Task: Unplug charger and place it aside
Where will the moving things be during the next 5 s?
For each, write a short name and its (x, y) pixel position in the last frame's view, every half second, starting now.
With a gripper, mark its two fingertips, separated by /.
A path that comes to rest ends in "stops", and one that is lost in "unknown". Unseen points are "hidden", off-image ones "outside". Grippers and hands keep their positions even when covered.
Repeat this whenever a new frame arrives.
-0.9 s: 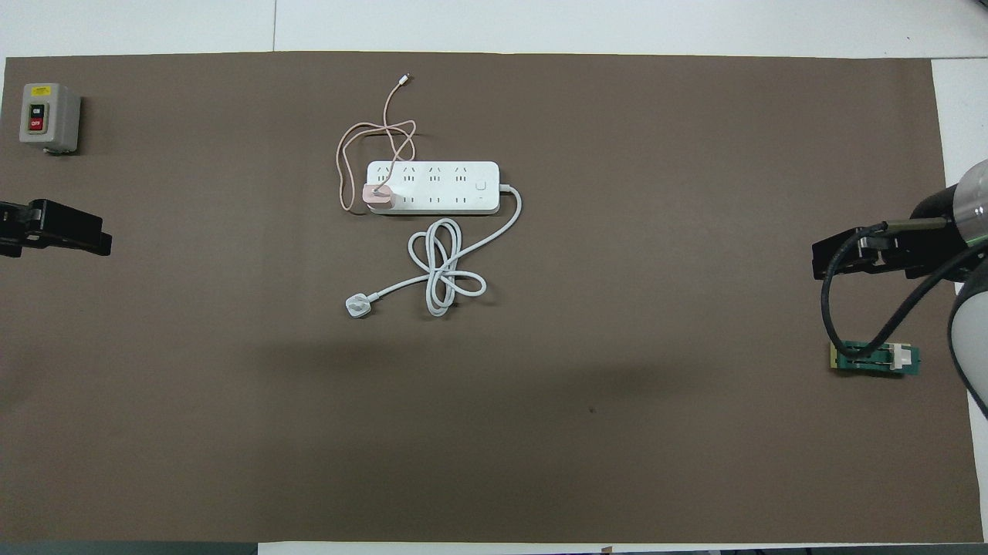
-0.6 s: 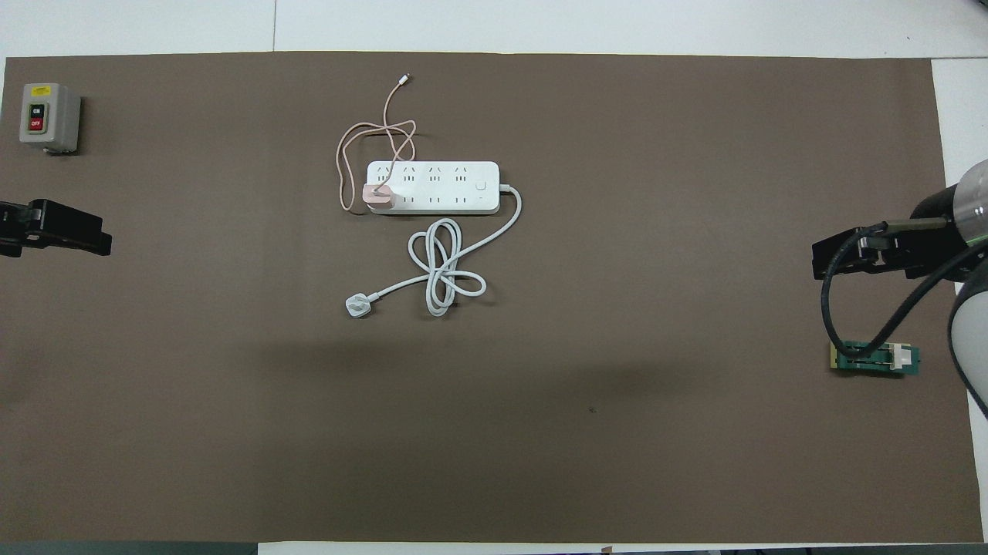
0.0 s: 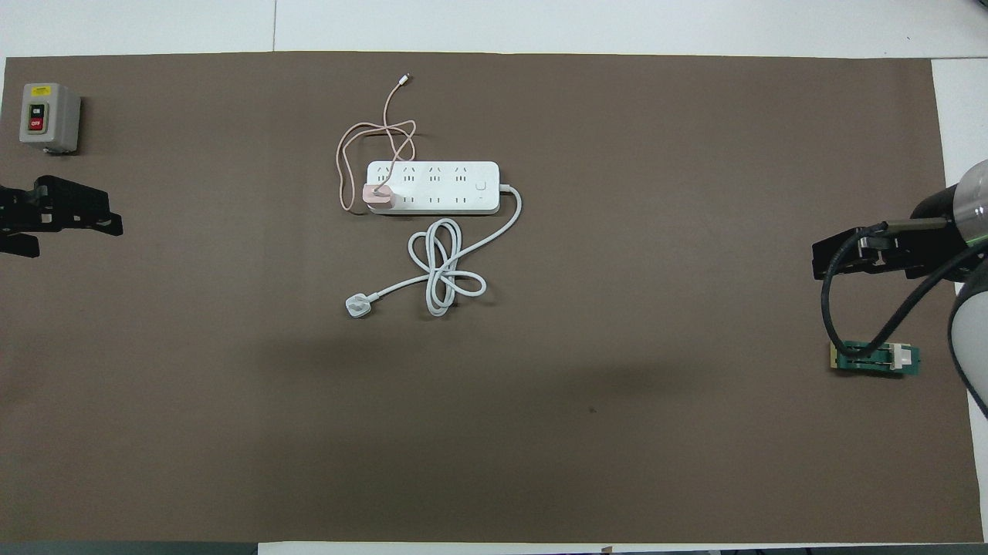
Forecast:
pink charger with cable: (378, 196) (378, 196) (378, 196) (378, 196) (378, 196) (378, 196) (378, 196) (378, 196) (378, 196) (355, 186) (232, 183)
robot's left gripper: (113, 225)/(35, 247) (160, 193)/(108, 252) (262, 160)/(247, 224) (327, 147)/(329, 203) (358, 145)/(362, 199) (359, 159)/(360, 212) (379, 169)/(377, 222) (377, 186)/(376, 208) (377, 189)/(376, 205) (362, 181)/(361, 198) (242, 172)/(237, 191)
robot's right gripper: (906, 267)/(820, 268) (914, 268)/(828, 268) (790, 276)/(718, 245) (568, 257)/(541, 196) (489, 226)/(485, 170) (473, 211)/(469, 159) stops

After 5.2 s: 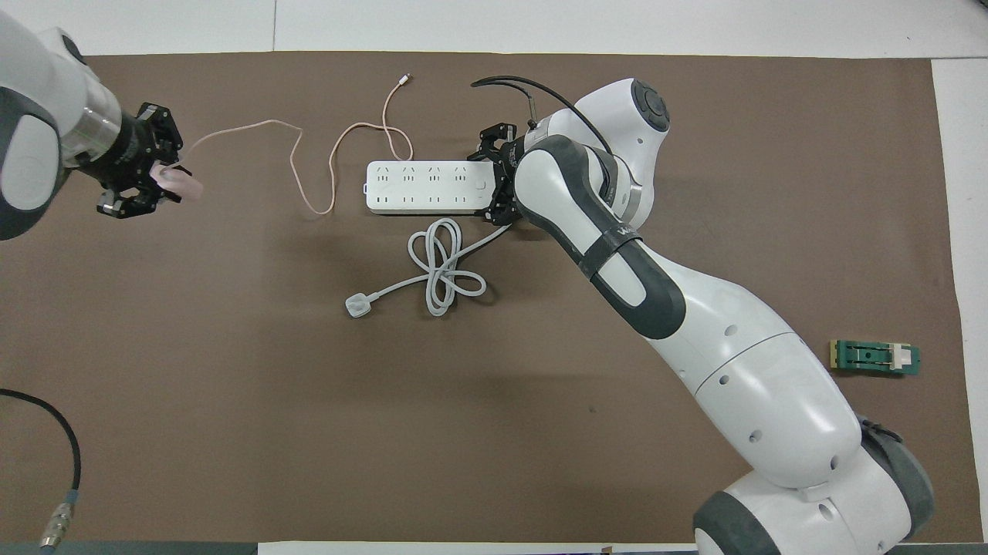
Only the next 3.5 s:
pink charger with cable: (179, 183) (66, 203) (103, 216) (151, 242) (162, 248) stops
robot's left gripper: (185, 176)/(177, 195) (72, 196)/(58, 211) (104, 173)/(56, 216) (81, 186)/(13, 223) (61, 241)/outside (72, 248)/outside stops
robot's right gripper: (478, 211)/(471, 163) (481, 188)/(474, 131) (591, 201)/(555, 141) (761, 218)/(690, 200) (887, 243)/(805, 250) (917, 285)/(831, 293) (918, 276)/(831, 283) (905, 274)/(820, 281)

